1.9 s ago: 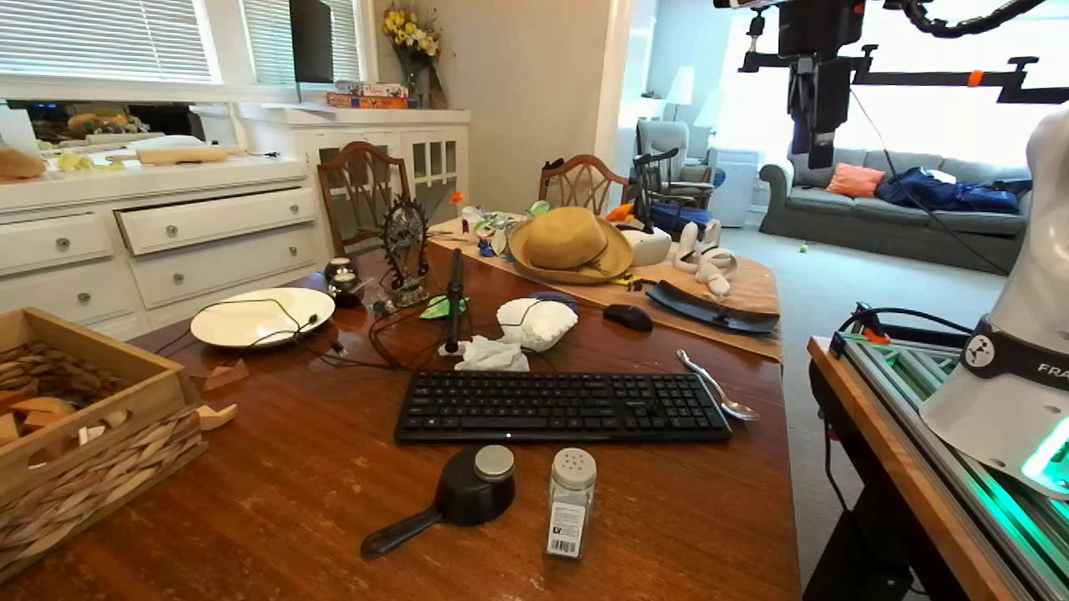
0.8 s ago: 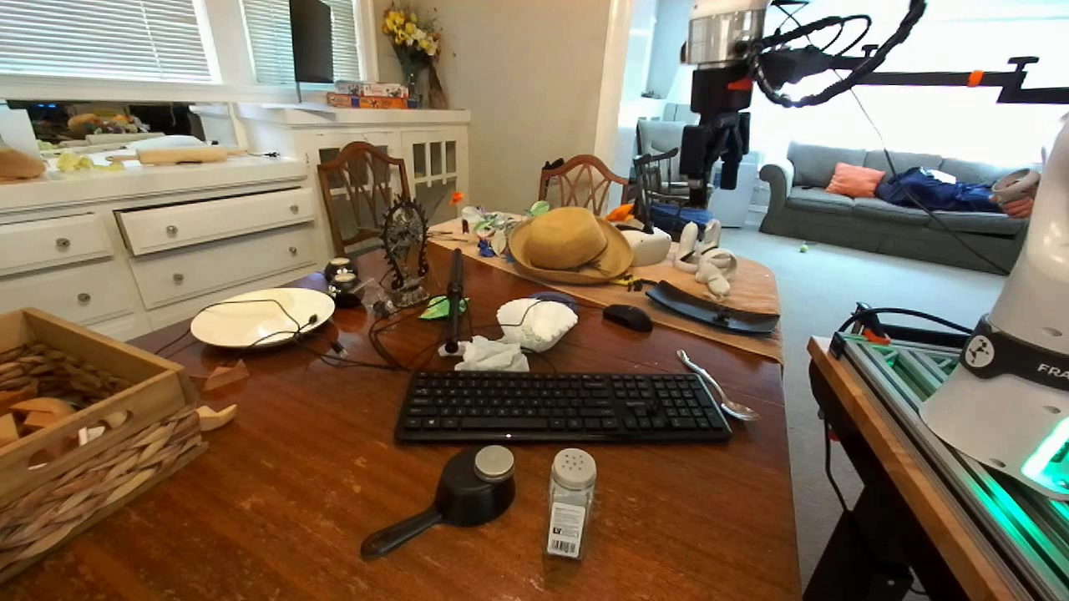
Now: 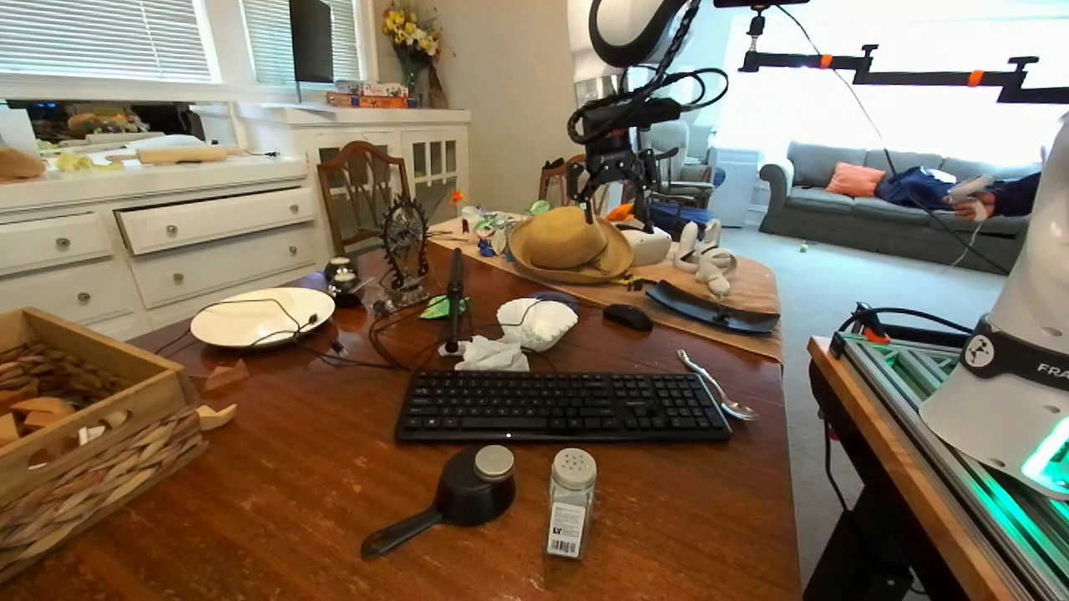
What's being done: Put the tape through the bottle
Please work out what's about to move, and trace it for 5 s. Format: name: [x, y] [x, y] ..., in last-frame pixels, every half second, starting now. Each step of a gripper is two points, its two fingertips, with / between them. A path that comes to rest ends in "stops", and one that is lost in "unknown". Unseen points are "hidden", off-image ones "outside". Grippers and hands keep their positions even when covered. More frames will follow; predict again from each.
blue tape roll: [553, 307] [553, 307] [553, 307] [553, 307] [553, 307] [553, 307] [554, 307] [556, 307] [557, 307] [561, 305] [535, 273]
gripper: [640, 213]/[594, 224] [624, 219]/[577, 228] [612, 233]/[565, 240] [575, 262]/[532, 263] [549, 270]/[511, 267] [553, 278]/[518, 275] [554, 286]/[521, 283] [558, 294]/[526, 292] [555, 301]/[537, 299] [550, 300]/[543, 299] [528, 269]/[521, 267]

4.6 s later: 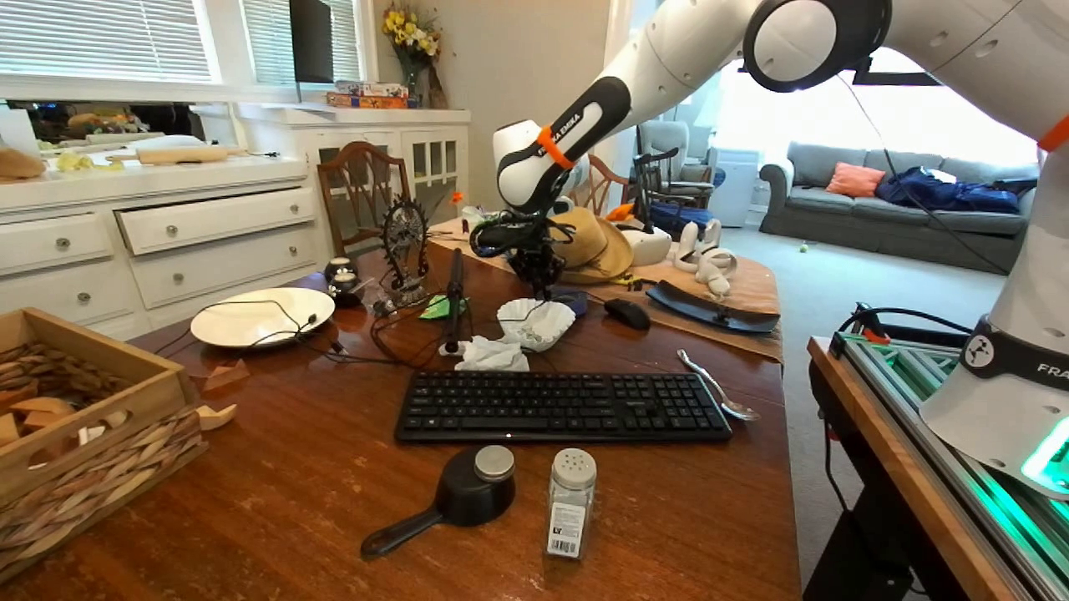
blue tape roll: [561, 304] [528, 265] [531, 250] [542, 238] [573, 231] [561, 246] [558, 262] [576, 281] [586, 301] [591, 337] [605, 386]
black computer mouse: [626, 312] [606, 309] [605, 309] [605, 309] [605, 309] [605, 309] [605, 309] [605, 309] [605, 309] hidden [605, 309]
gripper: [549, 298]/[541, 298] [520, 258]/[513, 256] [504, 251]/[498, 247] [525, 231]/[517, 230] [558, 233]/[549, 234] [557, 234]/[547, 235] [529, 275]/[518, 279] [561, 303]/[550, 309] [553, 302]/[542, 309] [569, 351]/[559, 362] [580, 404]/[571, 416]

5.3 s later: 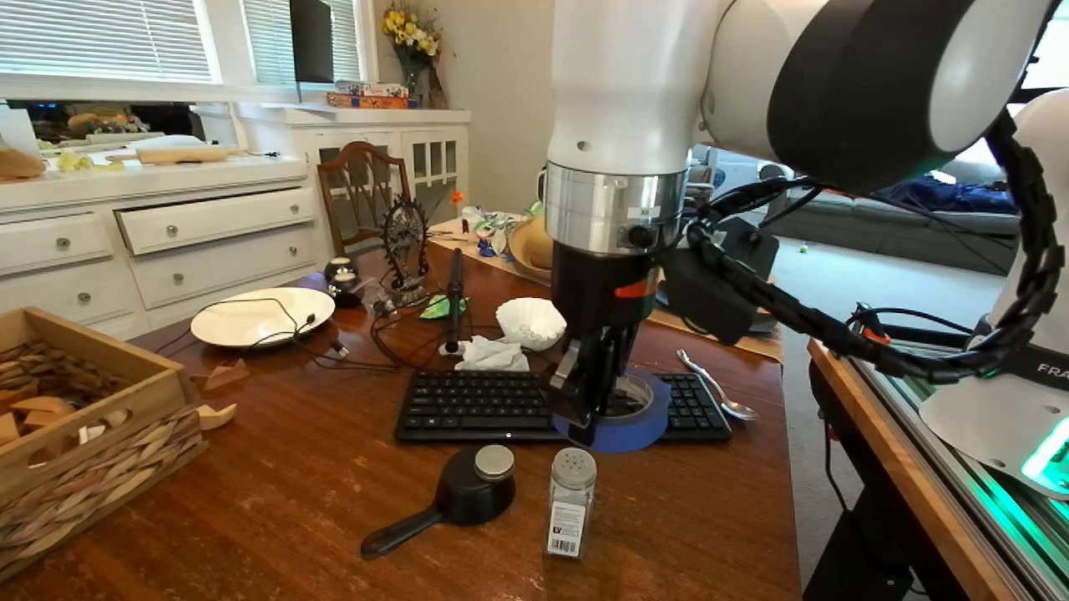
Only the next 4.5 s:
blue tape roll: [611, 411] [613, 428] [587, 460] [570, 473] [577, 467] [590, 474] [597, 498] [601, 511] [604, 521] [608, 531]
glass shaker bottle: [570, 502] [570, 502] hidden hidden hidden [570, 499] hidden [615, 483] stops
gripper: [588, 423]/[580, 436] [591, 438]/[582, 452] [590, 510]/[585, 532] [547, 500]/[542, 523] [561, 487]/[556, 508] [576, 501]/[571, 521] [583, 516]/[578, 536] [587, 534]/[580, 553] [594, 524]/[571, 593] [571, 489]/[532, 584]

